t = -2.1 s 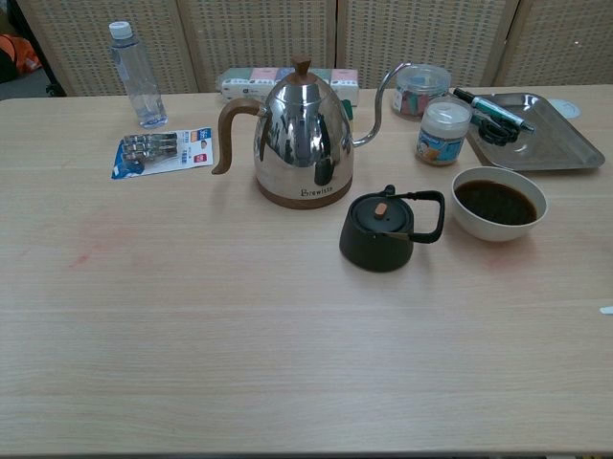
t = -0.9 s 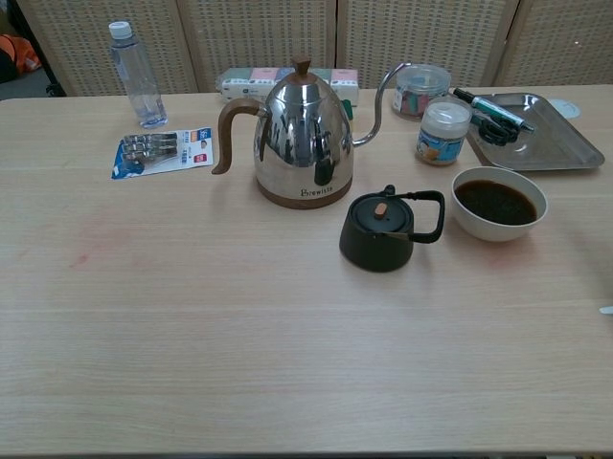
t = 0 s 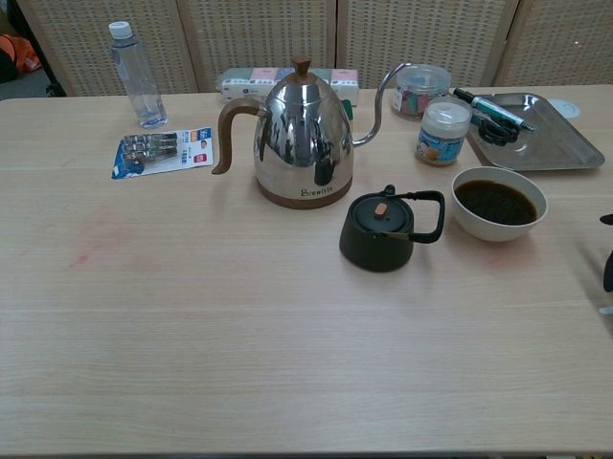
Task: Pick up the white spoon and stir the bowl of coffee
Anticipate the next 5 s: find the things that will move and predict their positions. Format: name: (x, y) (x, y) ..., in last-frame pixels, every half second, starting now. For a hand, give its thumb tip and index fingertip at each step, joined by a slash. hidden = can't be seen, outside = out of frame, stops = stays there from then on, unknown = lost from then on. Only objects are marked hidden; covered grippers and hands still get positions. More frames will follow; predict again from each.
white plastic spoon: (607, 310) (607, 310) (607, 310) (607, 310) (607, 310) (608, 312) (610, 285) (605, 226) (563, 163) (488, 162) (482, 182)
black and silver robot hand: (611, 316)/(608, 290) (611, 316)/(608, 289) (611, 319)/(607, 293) (611, 321)/(609, 296) (611, 321)/(610, 301) (611, 321)/(611, 305) (611, 293)/(611, 278) (602, 230)/(602, 214) (543, 142)/(538, 129) (472, 135)/(468, 123) (465, 158)/(461, 147)

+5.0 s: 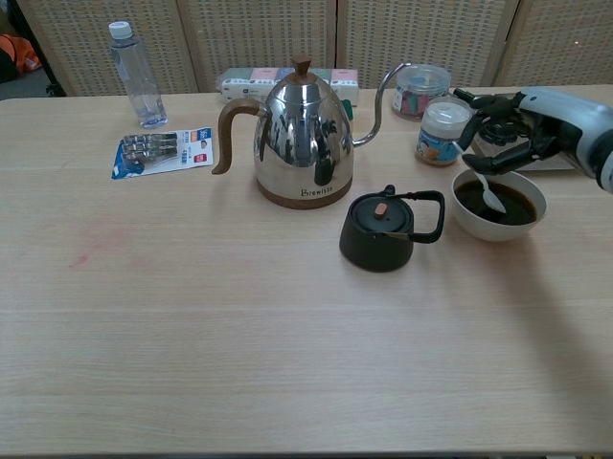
white plastic spoon: (482, 182) (478, 182) (490, 176) (502, 186) (485, 179) (507, 172) (499, 184) (500, 168) (516, 187) (496, 182) (512, 172)
black and silver robot hand: (465, 158)/(461, 147) (463, 164)/(459, 154) (478, 158)/(475, 149) (491, 166)/(488, 156) (476, 159)/(474, 150) (501, 150)/(498, 140) (489, 162)/(485, 154) (494, 147)/(490, 138) (515, 167)/(511, 158) (490, 161)/(486, 152) (509, 150)/(506, 140)

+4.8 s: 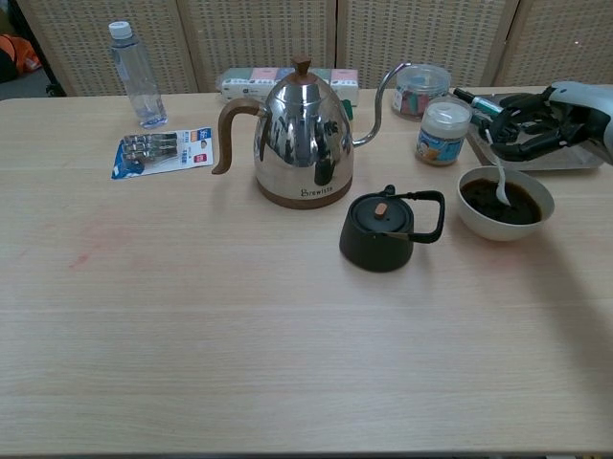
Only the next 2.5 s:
white plastic spoon: (499, 169) (531, 177) (520, 177) (512, 183) (489, 210) (486, 211)
black and silver robot hand: (493, 147)/(490, 138) (533, 153)/(530, 144) (519, 155)/(517, 146) (523, 157)/(521, 133) (525, 165)/(526, 82) outside

